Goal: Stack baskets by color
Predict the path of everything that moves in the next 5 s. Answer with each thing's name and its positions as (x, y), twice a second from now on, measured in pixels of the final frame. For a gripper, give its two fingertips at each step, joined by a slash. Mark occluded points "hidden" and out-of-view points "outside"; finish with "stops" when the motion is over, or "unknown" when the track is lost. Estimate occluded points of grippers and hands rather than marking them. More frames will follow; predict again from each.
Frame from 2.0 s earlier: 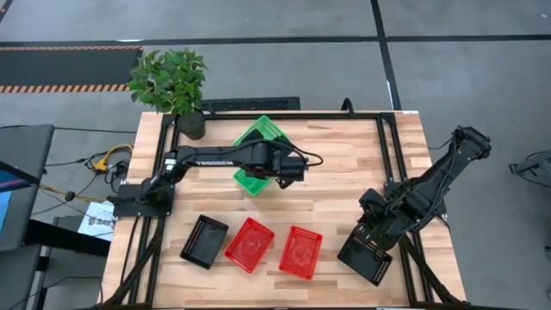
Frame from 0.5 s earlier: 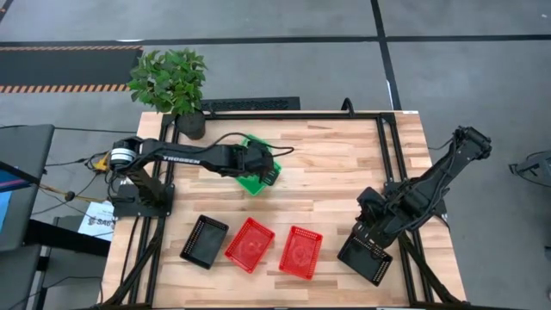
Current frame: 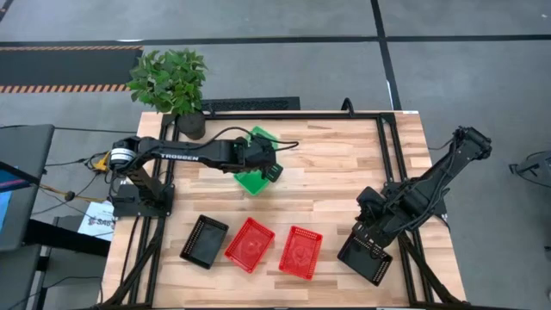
green plastic basket: (257, 152) (257, 161) (259, 164) (257, 167) (257, 170) stops
black plastic basket: (365, 257) (365, 257) (365, 257) (365, 257) (365, 257) (365, 257) (365, 257) (365, 257) (365, 257) (359, 243) (351, 224)
robot's left gripper: (269, 158)/(269, 158) (268, 169)/(268, 169) (270, 173)/(270, 173) (268, 177)/(268, 177) (267, 180)/(267, 180) (271, 175)/(278, 183) (282, 166)/(289, 175) (290, 161)/(297, 171) (288, 161)/(295, 171) (282, 163)/(289, 173) (279, 163)/(285, 174)
robot's right gripper: (356, 218)/(362, 211) (356, 218)/(362, 211) (356, 219)/(362, 211) (356, 219)/(362, 211) (356, 219)/(362, 211) (356, 219)/(362, 211) (360, 223)/(366, 216) (370, 240)/(377, 235) (367, 253)/(374, 247) (348, 227)/(353, 219) (316, 202)/(321, 194)

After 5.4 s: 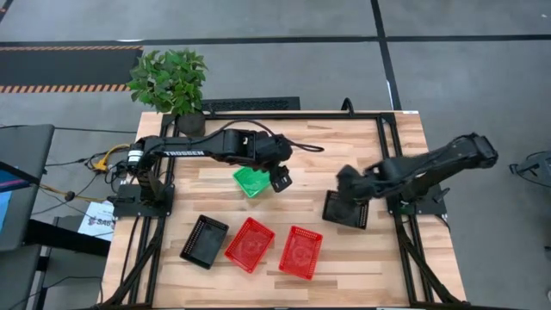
black plastic basket: (345, 209) (345, 209) (325, 206) (319, 204) (319, 204) (319, 204) (319, 204) (319, 204) (319, 203) (315, 201) (295, 189)
robot's left gripper: (282, 160)/(288, 171) (294, 156)/(300, 167) (292, 157)/(298, 168) (291, 156)/(297, 167) (310, 155)/(316, 165) (315, 172)/(317, 183) (320, 183)/(320, 194) (316, 185)/(315, 195) (314, 190)/(314, 191) (317, 186)/(317, 186) (315, 166)/(315, 166)
robot's right gripper: (338, 202)/(344, 196) (375, 208)/(384, 204) (350, 213)/(358, 209) (346, 213)/(354, 209) (356, 217)/(363, 213) (359, 223)/(367, 218) stops

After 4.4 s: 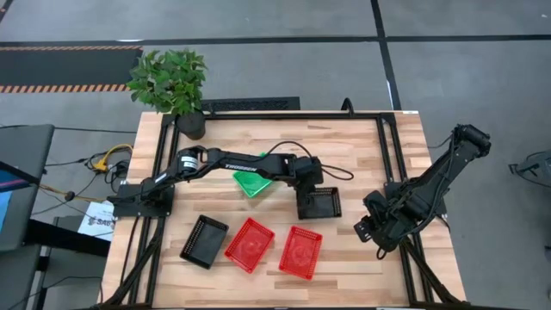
black plastic basket: (319, 203) (299, 192) (279, 180) (254, 182) (222, 206) (209, 222) (198, 234) (197, 237) (202, 236) (206, 236) (212, 239)
robot's left gripper: (314, 188)/(314, 188) (319, 171)/(319, 171) (284, 153)/(284, 153) (243, 169)/(243, 169) (210, 195)/(210, 195) (193, 216)/(193, 216) (179, 230)/(179, 230) (181, 233)/(181, 233) (183, 229)/(183, 229) (190, 229)/(190, 229) (199, 230)/(202, 231)

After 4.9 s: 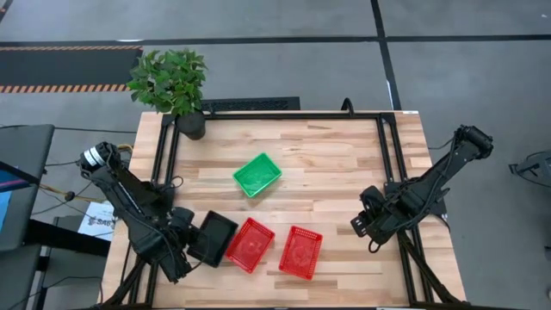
robot's left gripper: (198, 231)/(200, 232) (200, 226)/(206, 228) (215, 205)/(220, 207) (241, 201)/(247, 206) (271, 202)/(276, 208) (292, 203)/(297, 208) (297, 214)/(301, 219) (293, 218)/(297, 225) (289, 218)/(294, 226) (288, 214)/(293, 223) (289, 214)/(293, 222)
robot's right gripper: (358, 218)/(365, 213) (358, 218)/(365, 213) (358, 219)/(365, 214) (354, 219)/(361, 214) (352, 217)/(358, 210) (351, 215)/(356, 208) (349, 216)/(355, 208) (350, 217)/(355, 210) (349, 216)/(355, 211) (341, 224)/(348, 219) (332, 235)/(339, 230)

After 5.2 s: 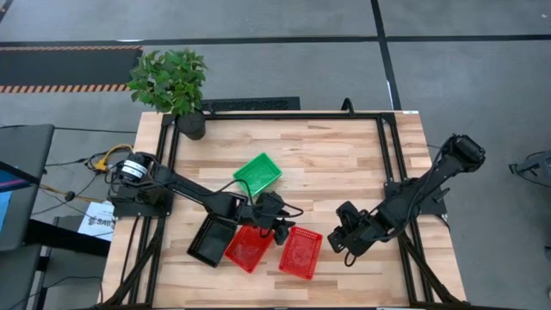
red plastic basket: (300, 252) (300, 252) (300, 252) (300, 252) (300, 252) (297, 250) (290, 252) (296, 245) (290, 237) (279, 232) (249, 245)
robot's left gripper: (289, 214)/(294, 223) (293, 216)/(298, 225) (289, 219)/(295, 228) (288, 219)/(293, 228) (287, 221)/(293, 229) (286, 226)/(291, 235) (288, 227)/(290, 230) (301, 220)/(301, 220) (309, 207)/(309, 207) (290, 203)/(290, 203) (261, 216)/(261, 216)
robot's right gripper: (331, 236)/(337, 231) (330, 239)/(336, 234) (331, 240)/(337, 235) (331, 240)/(337, 235) (331, 240)/(337, 235) (331, 240)/(337, 235) (331, 240)/(337, 235) (332, 241)/(338, 236) (338, 245)/(344, 239) stops

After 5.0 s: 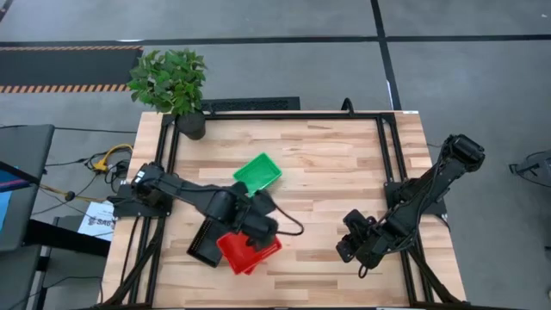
red plastic basket: (249, 245) (245, 247) (241, 250) (238, 253) (234, 257) (231, 255) (231, 254) (234, 253) (236, 253) (237, 254) (248, 246)
robot's left gripper: (261, 216)/(261, 216) (252, 215)/(252, 215) (250, 219)/(250, 219) (244, 222)/(244, 222) (242, 229)/(242, 229) (237, 223)/(237, 223) (237, 226)/(237, 226) (240, 224)/(240, 224) (243, 224)/(243, 224) (243, 228)/(243, 228) (252, 219)/(252, 219)

